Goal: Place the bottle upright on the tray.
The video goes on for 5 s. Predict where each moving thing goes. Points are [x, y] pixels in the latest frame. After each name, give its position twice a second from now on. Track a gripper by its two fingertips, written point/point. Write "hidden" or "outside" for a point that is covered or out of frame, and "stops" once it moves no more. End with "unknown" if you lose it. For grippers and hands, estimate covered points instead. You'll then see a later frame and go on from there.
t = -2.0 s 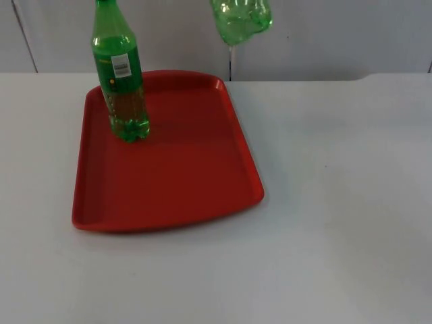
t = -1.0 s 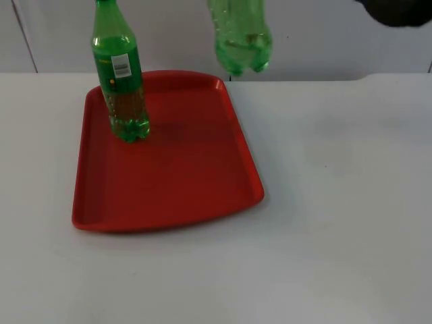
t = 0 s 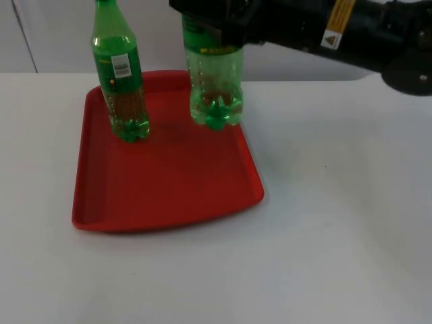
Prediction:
green Sprite bottle with black cap: [213, 51] [193, 75] [176, 95] [175, 100] [173, 105] stops
robot's right gripper: outside [155, 36]/[172, 21] [147, 82]/[160, 67] [143, 92]/[154, 76] [141, 95]/[156, 74] [139, 98]/[157, 74] [142, 101]/[159, 76] [162, 120]/[173, 93] [193, 134]/[196, 108] [246, 87]/[251, 74] outside

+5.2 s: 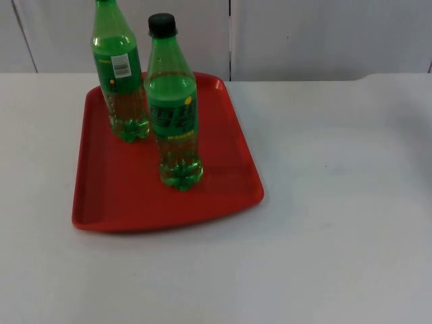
robot's right gripper: outside outside outside outside outside outside outside [339, 24]/outside outside outside outside

